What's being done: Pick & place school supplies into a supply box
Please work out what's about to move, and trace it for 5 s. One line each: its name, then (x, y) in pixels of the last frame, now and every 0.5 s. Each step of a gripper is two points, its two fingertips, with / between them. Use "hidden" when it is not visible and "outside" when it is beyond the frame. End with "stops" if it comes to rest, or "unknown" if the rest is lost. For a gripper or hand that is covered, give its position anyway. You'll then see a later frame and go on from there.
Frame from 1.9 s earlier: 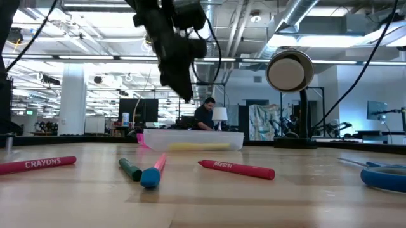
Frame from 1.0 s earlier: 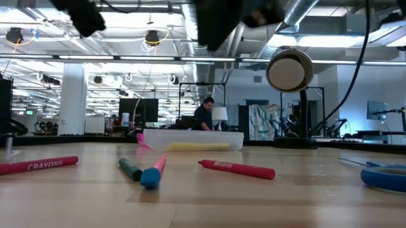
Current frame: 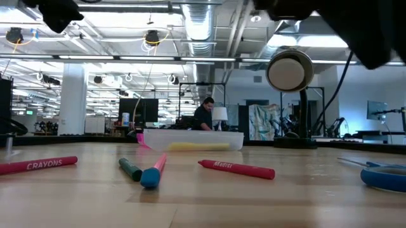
robot's right gripper: (385, 65)/outside outside outside (364, 127)/(396, 122) (325, 53)/(345, 55) (290, 119)/(312, 130) (347, 123)/(379, 129) (396, 180)/outside (405, 138)/outside outside outside

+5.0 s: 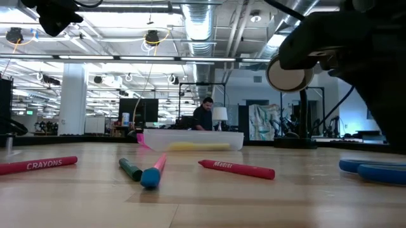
blue-handled scissors: (388, 171) (389, 171) (390, 174) (344, 171) (305, 166) (298, 165) (293, 165) (291, 165) (290, 165) (300, 168) (297, 169)
robot's left gripper: (83, 21)/(79, 12) (83, 21)/(79, 12) (79, 36)/(76, 27) (89, 22)/(85, 13) stops
robot's right gripper: outside outside outside (401, 195)/outside (327, 143)/(346, 144) (292, 155)/(317, 159) (281, 165)/(306, 170) (283, 166)/(311, 171) (278, 166)/(325, 175) (300, 171)/(323, 175) (287, 169)/(322, 176)

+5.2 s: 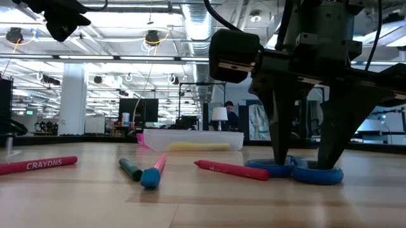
blue-handled scissors: (294, 169) (374, 171) (370, 169) (368, 169) (367, 169) (360, 170) (359, 170) (342, 168) (326, 165) stops
robot's right gripper: (285, 169)/(325, 177) (391, 176)/outside (388, 168)/outside (366, 157)/(395, 154) (372, 162)/outside (375, 170)/outside (371, 171)/(396, 170) (350, 170)/(362, 168) (338, 164)/(345, 162) (321, 139)/(335, 140) (306, 139)/(343, 142)

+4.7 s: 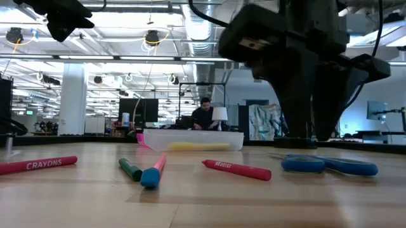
blue-handled scissors: (324, 164) (324, 164) (327, 164) (329, 164) (329, 164) (323, 160) (295, 143) (267, 125) (240, 110) (218, 107) (205, 108)
robot's right gripper: (298, 137)/(321, 141) (301, 140)/(341, 143) (311, 165)/(348, 167) (336, 177)/(353, 177) (341, 178)/(352, 177) (341, 179)/(352, 178) (318, 150)/(326, 149) (290, 117)/(293, 116) (258, 112)/(259, 111) (224, 109)/(224, 108) (215, 114)/(215, 113)

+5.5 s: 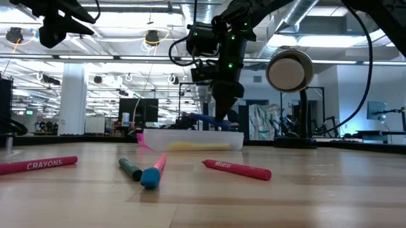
red crayon marked CRAYONS: (32, 165) (32, 165) (32, 165) (32, 165) (32, 165) (32, 165) (32, 165) (32, 165) (32, 165) (27, 164) (21, 162)
robot's left gripper: (94, 33)/(95, 25) (94, 33)/(95, 25) (94, 33)/(95, 25) (94, 33)/(95, 25) (92, 30)/(91, 21) (77, 20)/(69, 7) (68, 66)/(62, 52) (53, 95)/(56, 78) (43, 143)/(47, 136) (42, 165)/(46, 163) (33, 167)/(34, 169)
robot's right gripper: (218, 123)/(218, 122) (219, 124)/(219, 123) (219, 124)/(219, 122) (211, 105)/(213, 104) (198, 66)/(205, 72) (210, 36)/(221, 45) (271, 39)/(281, 44) (301, 35)/(307, 37) (301, 33)/(304, 35) (319, 26)/(321, 29) (324, 22)/(326, 26)

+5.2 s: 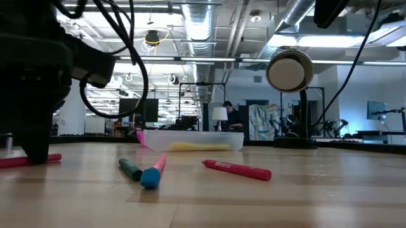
red crayon marked CRAYONS: (19, 161) (17, 161) (15, 161) (23, 158) (67, 144) (128, 122) (185, 102) (181, 108) hidden hidden hidden
robot's left gripper: (20, 169)/(18, 172) outside outside outside (61, 152)/(61, 152) (145, 113)/(145, 113) (183, 104)/(183, 104) (179, 109)/(179, 109) (178, 109)/(180, 109) (162, 63)/(158, 54) (122, 3)/outside
robot's right gripper: (321, 24)/(323, 28) (318, 26)/(321, 29) (315, 28)/(318, 31) (313, 28)/(316, 31) (314, 26)/(318, 30) (317, 26)/(321, 30) (313, 25)/(319, 30) (306, 21)/(316, 28) (286, 17)/(298, 27) (232, 7)/(248, 24) (218, 59)/(235, 71)

